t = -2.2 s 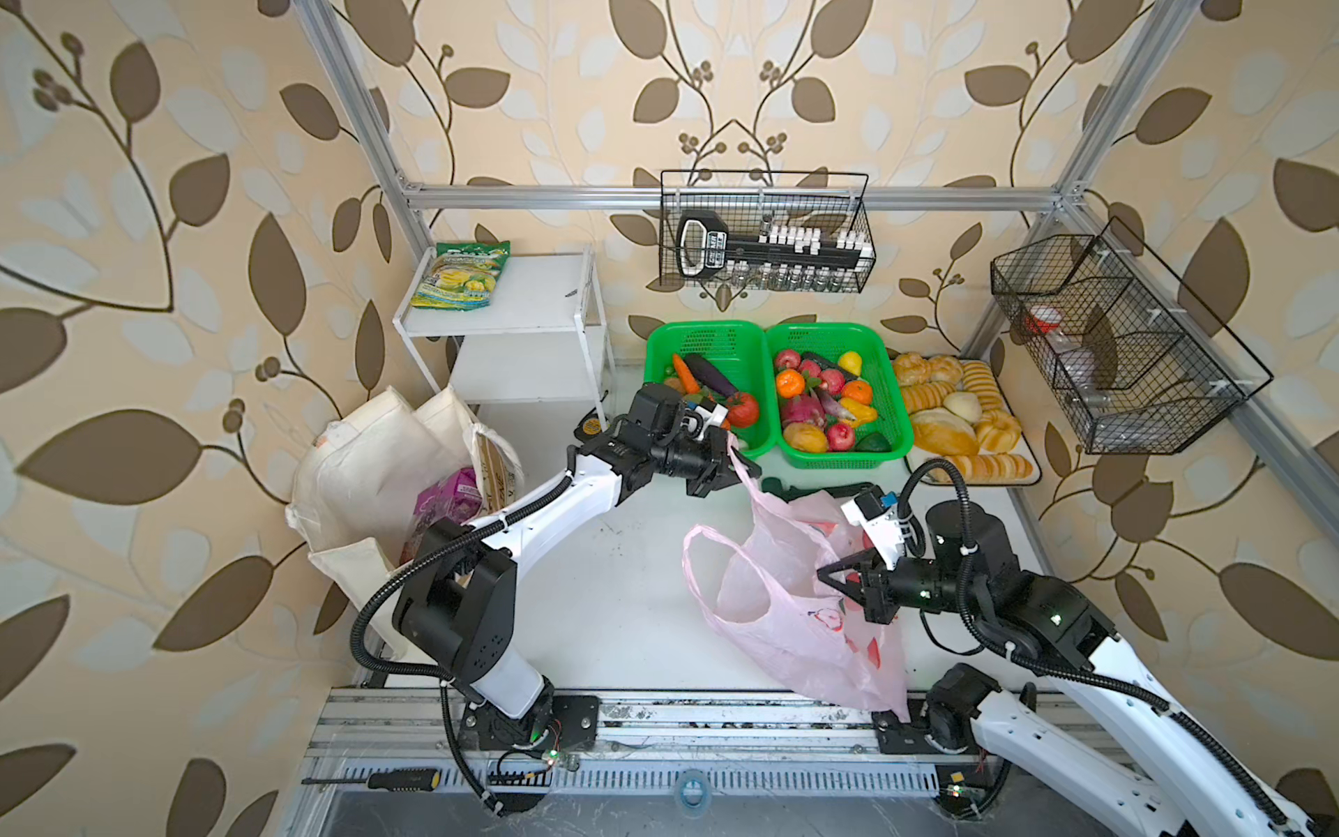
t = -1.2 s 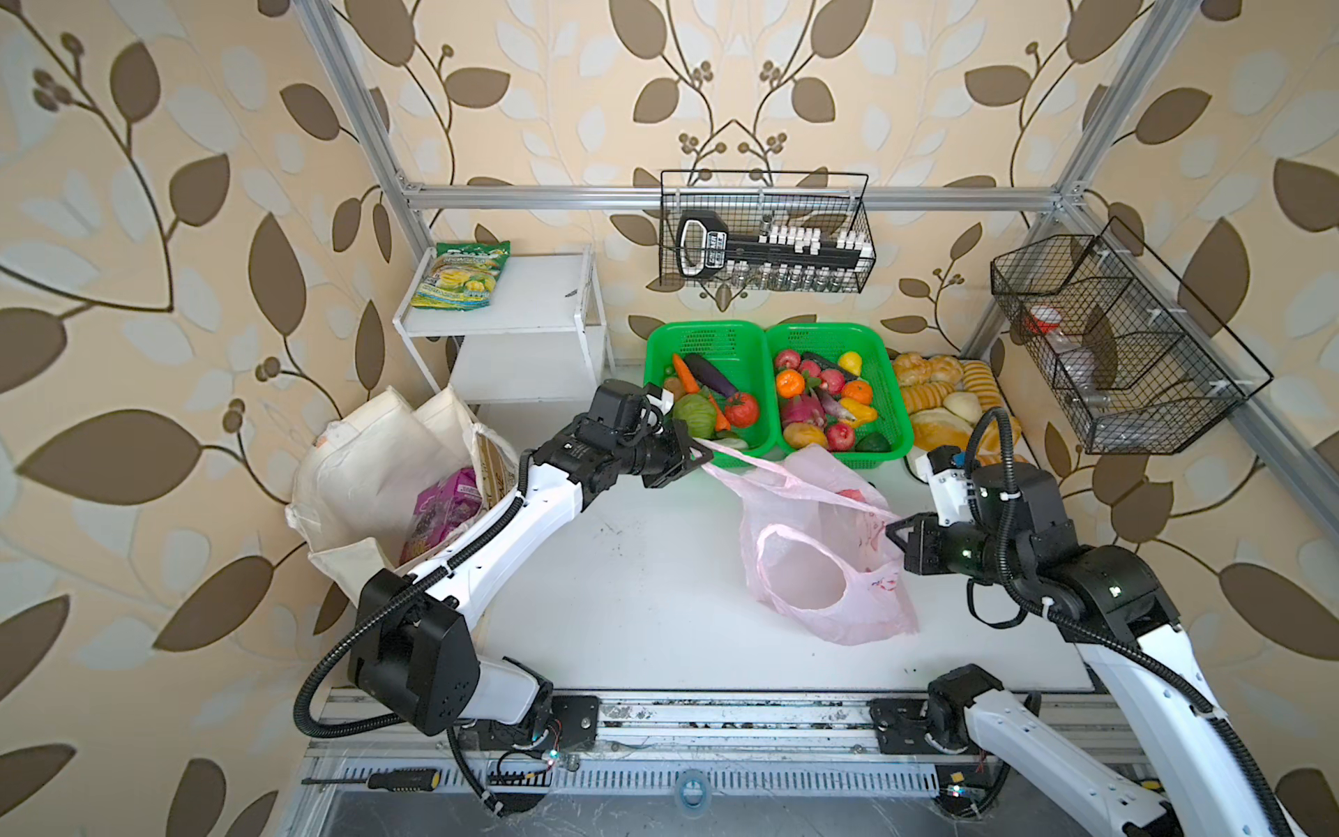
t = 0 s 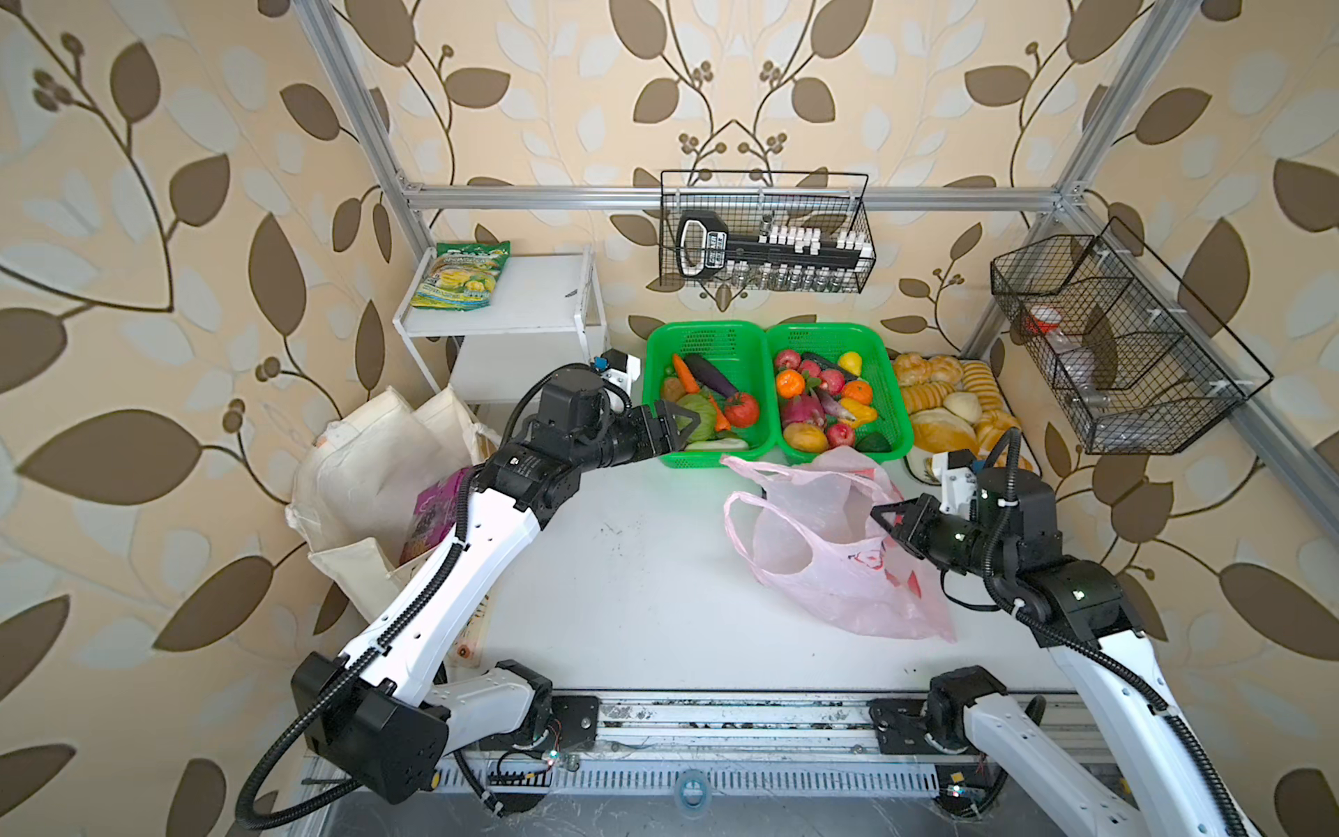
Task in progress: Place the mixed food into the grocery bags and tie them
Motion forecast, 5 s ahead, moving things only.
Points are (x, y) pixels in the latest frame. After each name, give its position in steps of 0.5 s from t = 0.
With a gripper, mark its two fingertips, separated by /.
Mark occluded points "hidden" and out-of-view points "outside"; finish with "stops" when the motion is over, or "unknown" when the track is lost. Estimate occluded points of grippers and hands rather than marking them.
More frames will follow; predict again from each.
pink plastic bag: (839, 542) (841, 544) (841, 542) (839, 544) (816, 538) (810, 536) (803, 537) (804, 539) (822, 547) (841, 556) (847, 559)
green cabbage: (695, 416) (695, 418) (693, 421) (693, 427) (669, 442) (697, 525) (753, 512) (787, 504) hidden hidden hidden
robot's left gripper: (664, 429)/(698, 419) (661, 432)/(702, 425) (672, 412)/(712, 409) (683, 417)/(704, 416) (654, 438)/(678, 436) (675, 521)/(694, 518) (733, 508)/(754, 510) (760, 481)/(794, 488) (753, 475)/(790, 488) (731, 477)/(768, 497) (647, 446)/(700, 453)
robot's right gripper: (874, 511)/(874, 512) (876, 511)/(877, 511) (877, 506)/(878, 506) (873, 511)/(873, 512) (851, 501)/(851, 501) (842, 495)/(843, 496) (835, 494)/(835, 495) (836, 490)/(836, 490) (852, 485)/(852, 486) (878, 521)/(879, 522) (891, 524)/(892, 525)

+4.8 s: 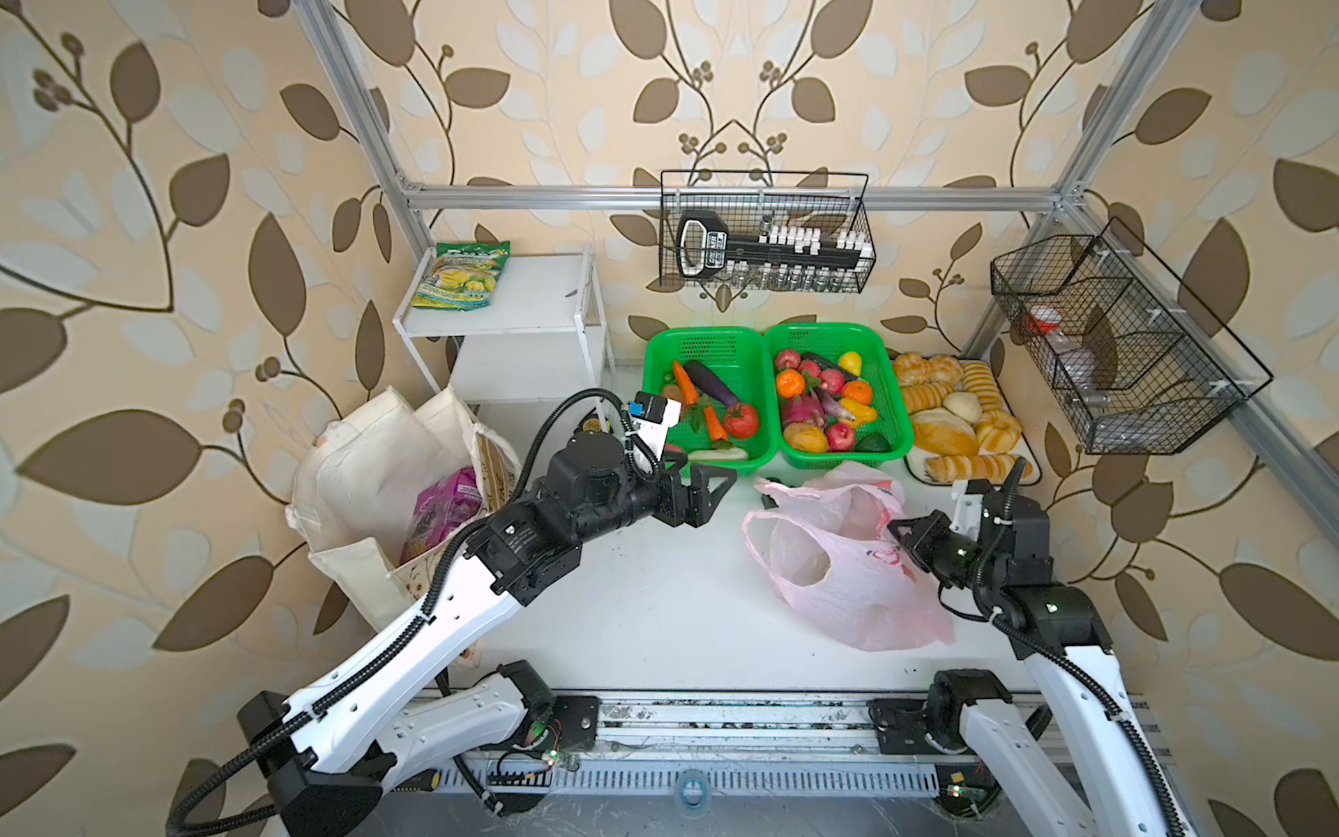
brown potato: (672, 402) (672, 402) hidden hidden hidden (667, 402) (667, 402) hidden hidden (665, 404) (686, 452)
robot's left gripper: (689, 458)/(734, 474) (637, 433)/(685, 425) (670, 407)/(705, 404) (657, 409)/(688, 409) (662, 407)/(685, 409) (657, 401)/(678, 403) (659, 381)/(690, 382) (656, 390)/(683, 391) (655, 392)/(682, 394) (660, 403)/(683, 405) (664, 405)/(688, 404)

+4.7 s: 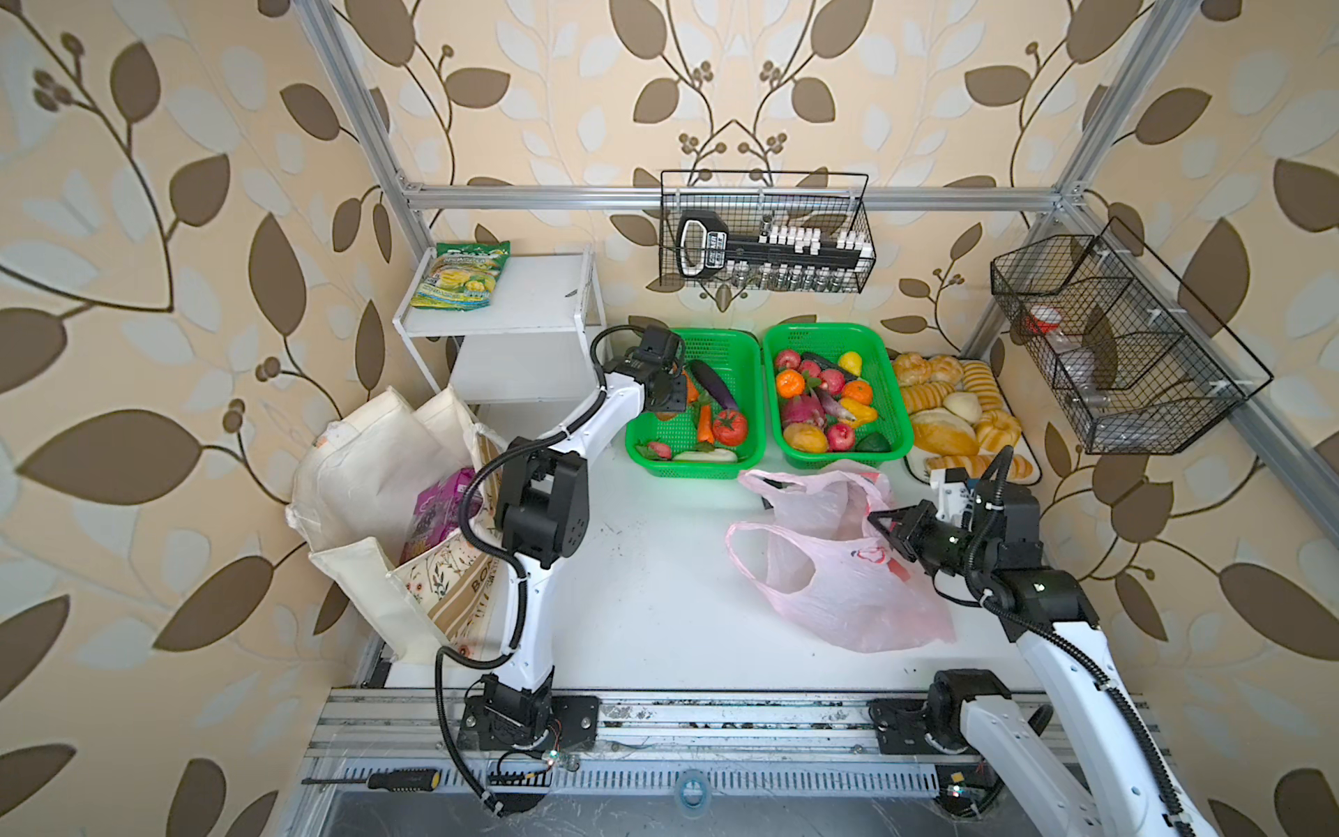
brown potato: (665, 404) (699, 485) (736, 535) (786, 533) hidden hidden hidden hidden hidden hidden hidden
robot's left gripper: (658, 397)/(682, 398) (686, 458)/(709, 458) (727, 536)/(747, 538) (789, 528)/(806, 532) (816, 530)/(844, 534) (803, 520)/(839, 532) (754, 536)/(790, 568) (691, 447)/(737, 453) (699, 426)/(740, 422) (711, 418)/(747, 414) (721, 427)/(751, 426)
robot's right gripper: (871, 516)/(872, 517) (871, 515)/(872, 516) (872, 511)/(873, 512) (867, 512)/(868, 513) (868, 509)/(869, 510) (894, 514)/(894, 515) stops

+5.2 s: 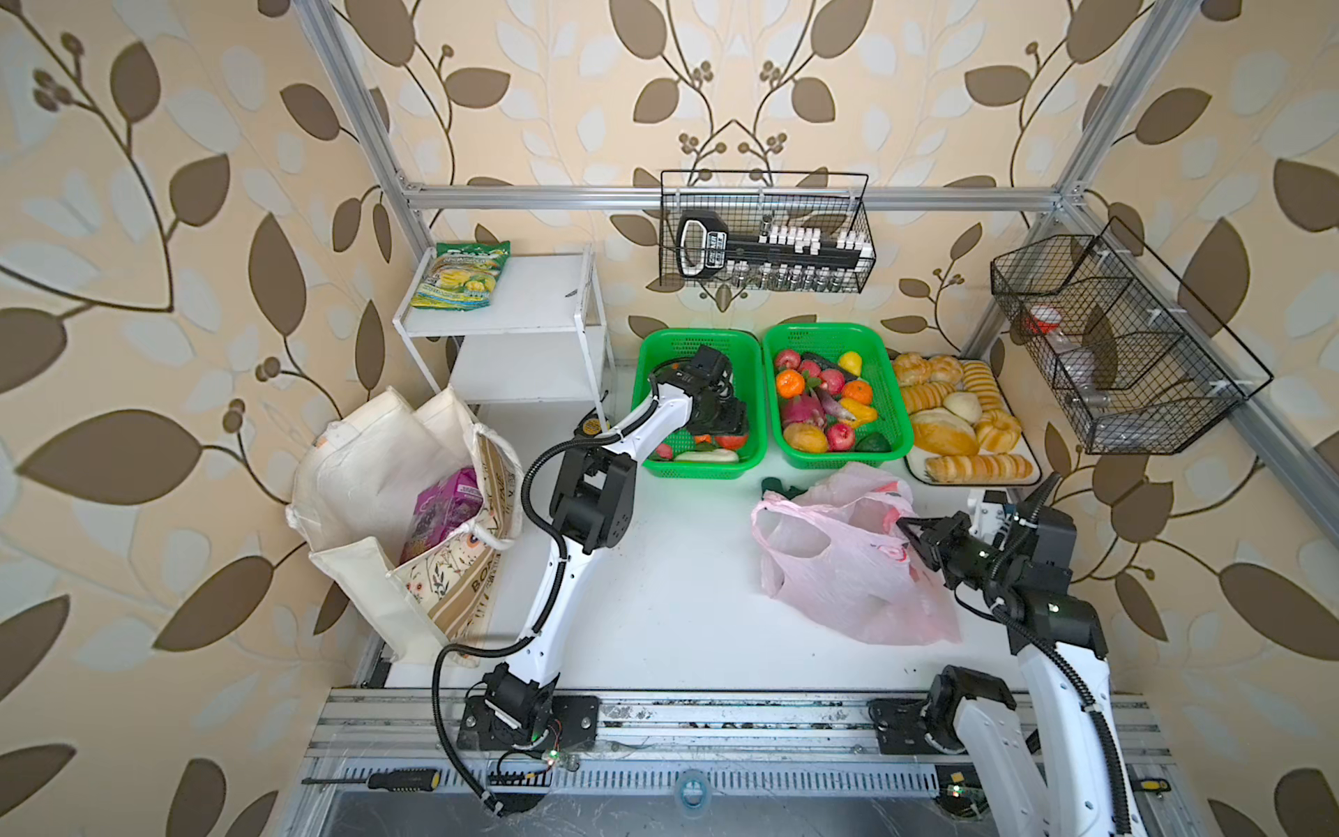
red tomato: (730, 431) (722, 416) (709, 529) (772, 546) (815, 542) (833, 542) hidden hidden hidden hidden hidden
robot's left gripper: (721, 429)/(750, 429) (704, 410)/(736, 411) (696, 528)/(725, 522) (759, 543)/(786, 539) (810, 527)/(836, 526) (831, 527)/(874, 532) (816, 526)/(859, 540) (774, 531)/(815, 558) (752, 505)/(785, 555) (762, 508)/(784, 563) (789, 505)/(803, 563)

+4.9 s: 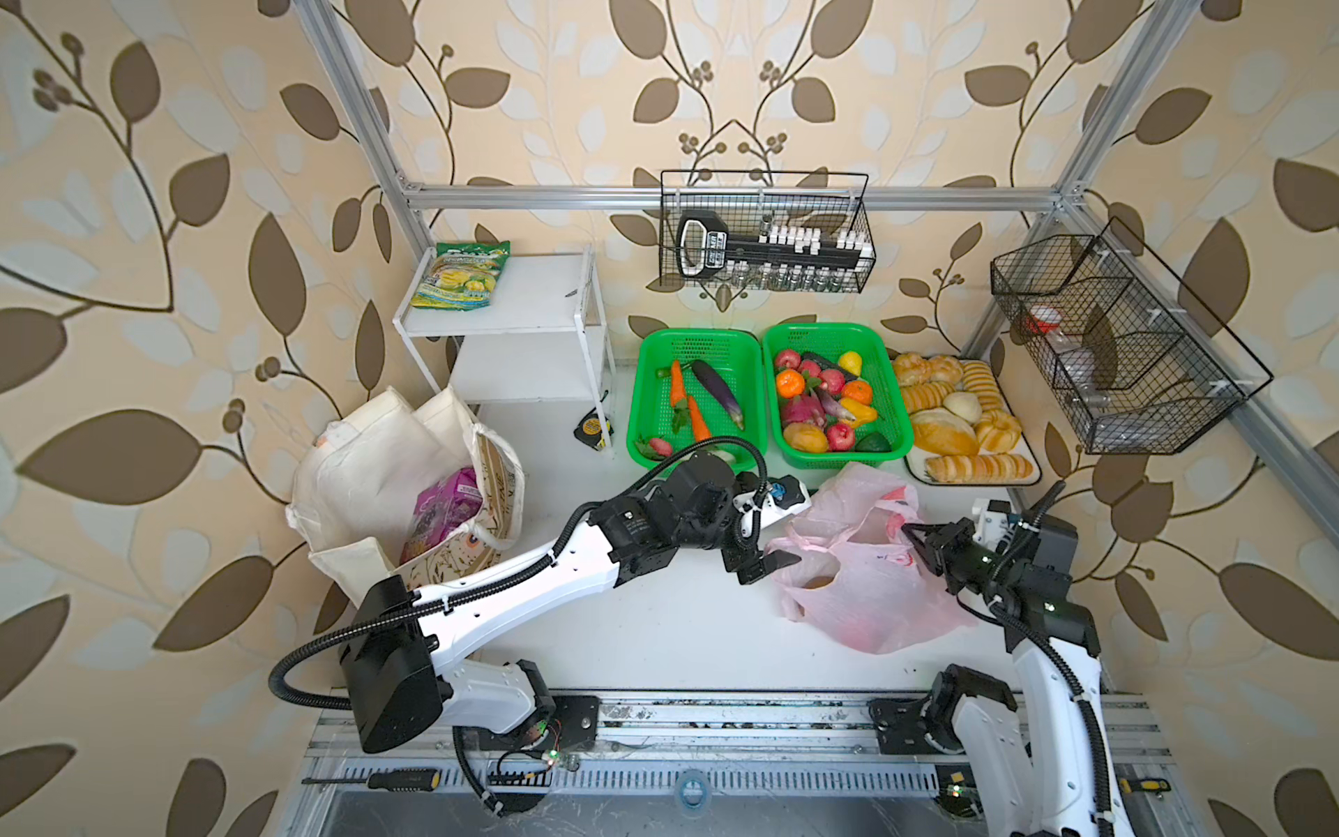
pink plastic bag: (868, 561) (868, 561) (832, 552) (796, 544) (747, 538) (676, 540) (676, 539) (676, 538) (716, 544) (741, 550) (734, 550)
green cabbage: hidden hidden hidden hidden hidden hidden hidden (697, 559) (739, 569) (766, 561) (755, 562)
brown potato: (820, 584) (820, 584) (778, 581) (736, 578) hidden hidden hidden hidden hidden hidden hidden
robot's left gripper: (780, 502)/(798, 560) (801, 533)/(804, 559) (804, 552)/(805, 553) (785, 508)/(786, 508) (738, 461)/(739, 461) (745, 453)/(746, 453) (750, 471)/(751, 471) (743, 473)/(744, 473) (705, 445)/(746, 449) (613, 447)/(660, 447) (614, 442)/(654, 445)
robot's right gripper: (905, 527)/(905, 528) (904, 528)/(905, 529) (897, 510)/(898, 511) (885, 463)/(900, 479) (864, 464)/(885, 464) (738, 559)/(766, 490) (729, 528)/(752, 462) (727, 504)/(729, 494) (756, 483)/(756, 481) (777, 463)/(777, 463) (772, 477)/(773, 477)

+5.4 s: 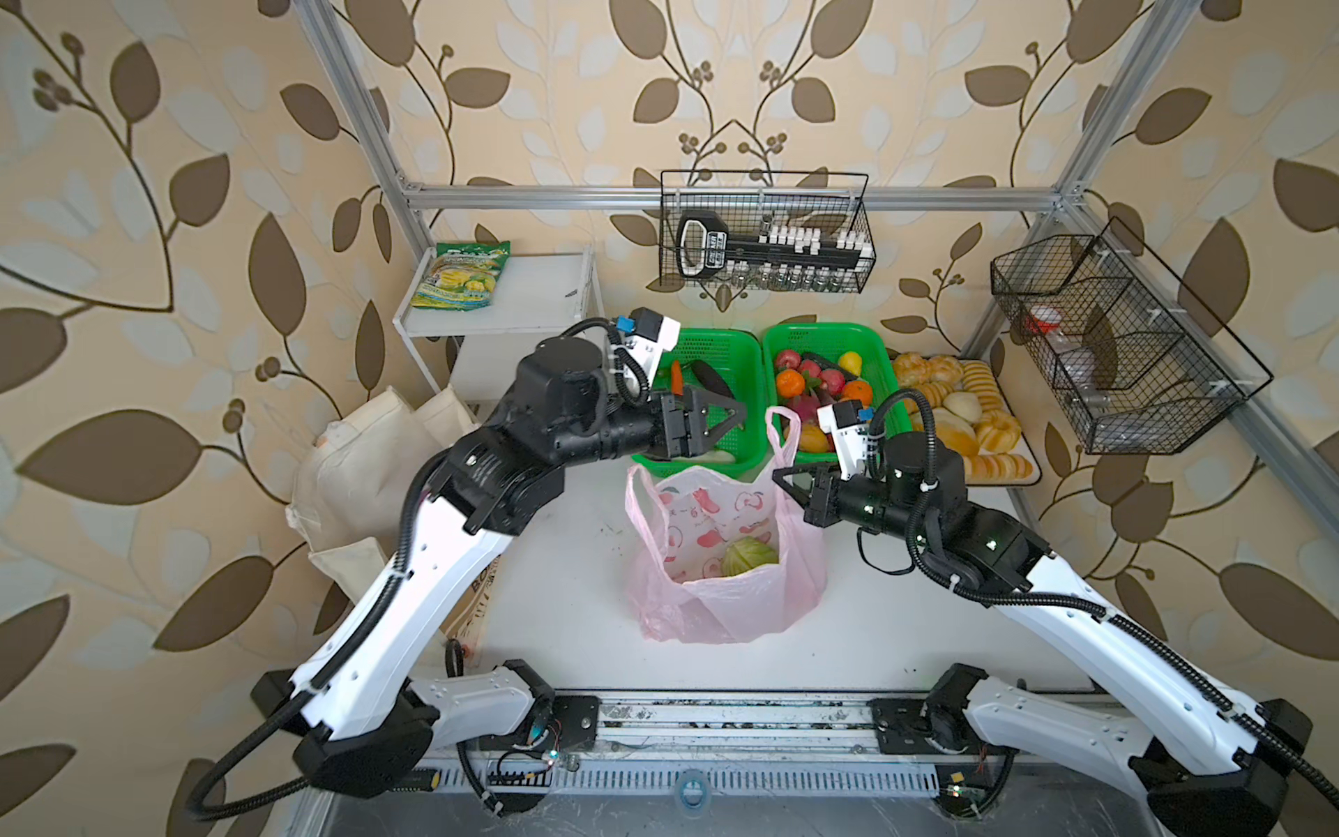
robot's left gripper: (709, 408)/(744, 410) (755, 423)/(780, 421) (772, 419)/(785, 417) (783, 419)/(784, 419) (784, 424)/(784, 424) (791, 434)/(791, 433) (768, 437)/(791, 436) (767, 448)/(793, 448) (793, 444)/(793, 444) (803, 435)/(803, 435) (801, 446)/(801, 446)
robot's right gripper: (775, 474)/(776, 474) (774, 477)/(775, 477) (772, 483)/(774, 483) (788, 487)/(796, 483) (788, 503)/(813, 461) (748, 502)/(755, 465) (770, 490)/(770, 489) (766, 489)/(767, 488) (766, 499)/(770, 494) (776, 504)/(789, 471) (771, 496)/(786, 453)

